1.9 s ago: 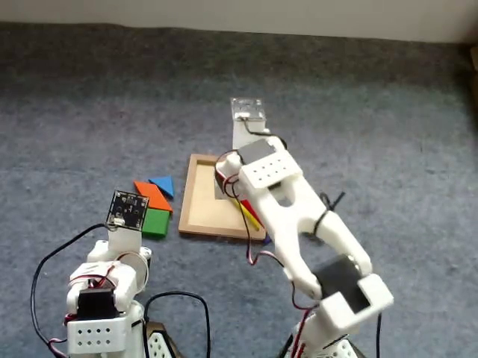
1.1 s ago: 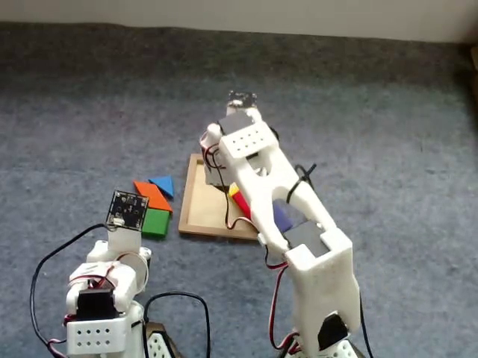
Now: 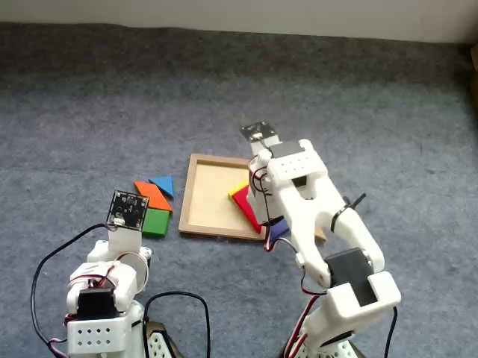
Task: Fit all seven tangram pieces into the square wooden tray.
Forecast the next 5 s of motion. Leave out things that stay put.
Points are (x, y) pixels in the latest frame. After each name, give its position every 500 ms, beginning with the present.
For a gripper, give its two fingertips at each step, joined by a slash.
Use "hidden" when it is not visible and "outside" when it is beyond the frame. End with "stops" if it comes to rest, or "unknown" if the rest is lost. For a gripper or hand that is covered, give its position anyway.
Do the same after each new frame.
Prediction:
large red triangle: (252, 202) (252, 204) (253, 215) (253, 217) (241, 217) (226, 216) stops
right gripper: (278, 216)/(267, 222) (258, 226)/(249, 232) (243, 225)/(235, 231) (269, 203)/(259, 208) (246, 221)/(236, 227) (226, 221)/(217, 227) (232, 217)/(223, 223) (289, 222)/(278, 226) (313, 225)/(301, 228) (314, 224)/(300, 227) (317, 222)/(298, 224)

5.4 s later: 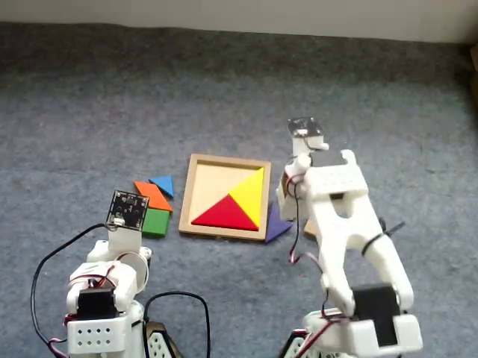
small brown triangle: (314, 227) (314, 227) (314, 227) (314, 227) (314, 232) hidden hidden hidden (240, 180) (245, 174) hidden
right gripper: (319, 219)/(296, 222) (323, 223)/(297, 224) (327, 226)/(298, 228) (326, 229)/(300, 232) (324, 231)/(303, 235) (300, 206)/(283, 213) (270, 178)/(256, 189) (250, 171)/(239, 183) (246, 170)/(236, 186) (240, 172)/(223, 189) (250, 165)/(232, 178)

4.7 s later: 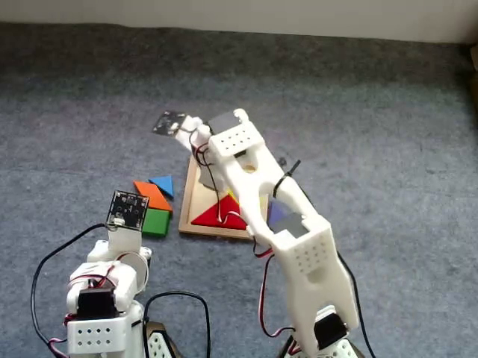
right gripper: (236, 172)/(215, 190) (255, 155)/(237, 168) (270, 132)/(250, 143) (270, 149)/(255, 157) (267, 165)/(257, 172) (284, 164)/(274, 171) (298, 159)/(288, 166) (297, 152)/(286, 158) (275, 167)/(265, 173) (269, 165)/(259, 171) (274, 164)/(265, 171)

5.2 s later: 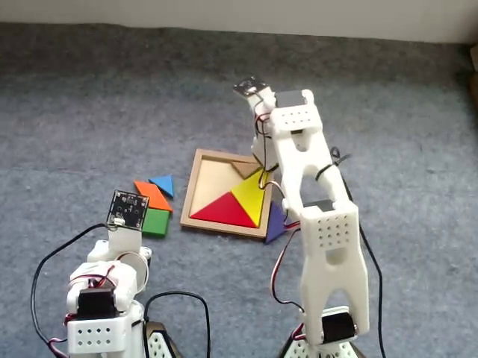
left gripper: (123, 276)/(132, 277) (123, 276)/(132, 277) (123, 276)/(132, 277) (123, 276)/(132, 277) (123, 276)/(132, 277) (123, 276)/(132, 277) (124, 278)/(133, 279) (109, 270)/(118, 272) (94, 259)/(104, 262) (91, 250)/(116, 257) (102, 243)/(147, 256)
right gripper: (277, 165)/(267, 172) (303, 155)/(293, 162) (326, 149)/(316, 156) (339, 157)/(329, 163) (356, 193)/(345, 198) (419, 222)/(409, 223) (459, 248)/(449, 245) (415, 262)/(404, 260) (373, 273)/(362, 273) (363, 284)/(353, 284) (359, 289)/(349, 289)

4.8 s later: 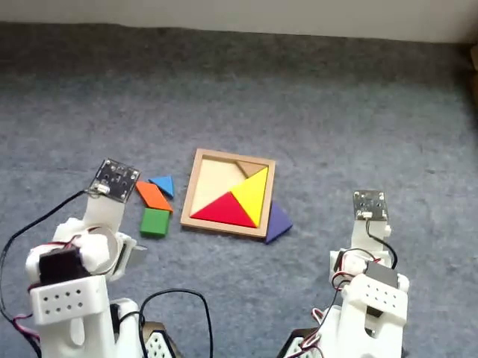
green square: (155, 222) (155, 222) (155, 222) (155, 223) (159, 224) (162, 225) (162, 225) (162, 226) (162, 231) stops
left gripper: (96, 246)/(142, 260) (111, 239)/(154, 250) (127, 232)/(165, 240) (139, 226)/(170, 232) (149, 212)/(169, 218) (150, 203)/(180, 213) (144, 217)/(181, 230) (147, 221)/(180, 236) (150, 222)/(164, 229) (148, 223)/(168, 233) (146, 225)/(173, 238)

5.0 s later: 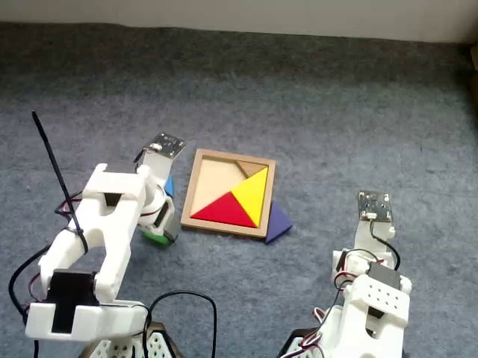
green square: (160, 230) (170, 214) (180, 197) (202, 183) (214, 179) (219, 177) (222, 178) (232, 178) stops
left gripper: (146, 225)/(173, 238) (157, 211)/(182, 223) (167, 196)/(191, 208) (190, 180)/(213, 194) (200, 167)/(226, 182) (200, 160)/(217, 170) (200, 164)/(209, 171) (214, 167)/(222, 173) (218, 152)/(227, 157) (173, 146)/(186, 151) (141, 175)/(174, 185)

